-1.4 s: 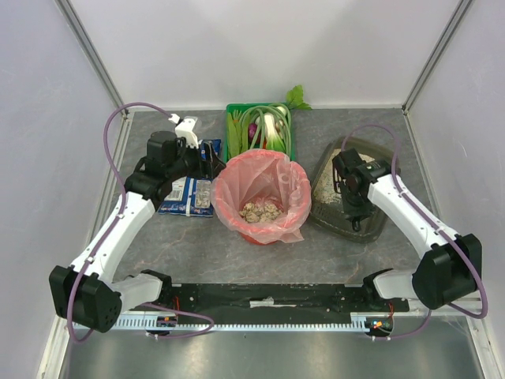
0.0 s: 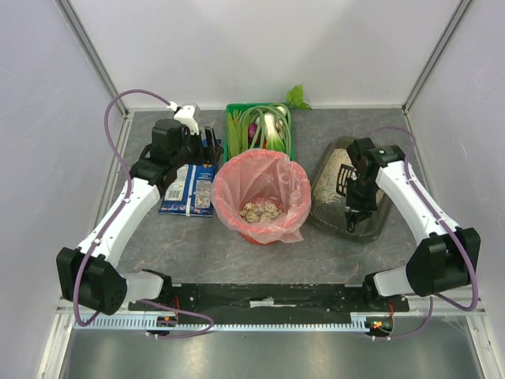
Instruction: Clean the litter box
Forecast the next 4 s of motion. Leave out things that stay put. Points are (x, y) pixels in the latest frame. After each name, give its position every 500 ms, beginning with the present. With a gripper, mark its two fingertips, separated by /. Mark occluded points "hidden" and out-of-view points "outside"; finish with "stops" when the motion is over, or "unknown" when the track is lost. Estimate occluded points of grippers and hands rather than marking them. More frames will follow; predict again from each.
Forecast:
black slotted litter scoop: (350, 196) (354, 203) (359, 204) (363, 205) (359, 197) (351, 183) (347, 176) stops
robot's left gripper: (202, 149)/(222, 150) (205, 154)/(225, 159) (205, 162)/(225, 166) (204, 165)/(224, 169) (203, 155)/(224, 159) (202, 135)/(224, 138) (198, 133)/(220, 136) (190, 134)/(214, 134) (164, 145)/(186, 135)
robot's right gripper: (347, 222)/(353, 223) (355, 228)/(361, 228) (361, 228)/(368, 228) (363, 225)/(370, 225) (354, 213)/(359, 214) (337, 203)/(342, 204) (339, 198)/(344, 199) (336, 197)/(351, 202) (345, 163)/(362, 169)

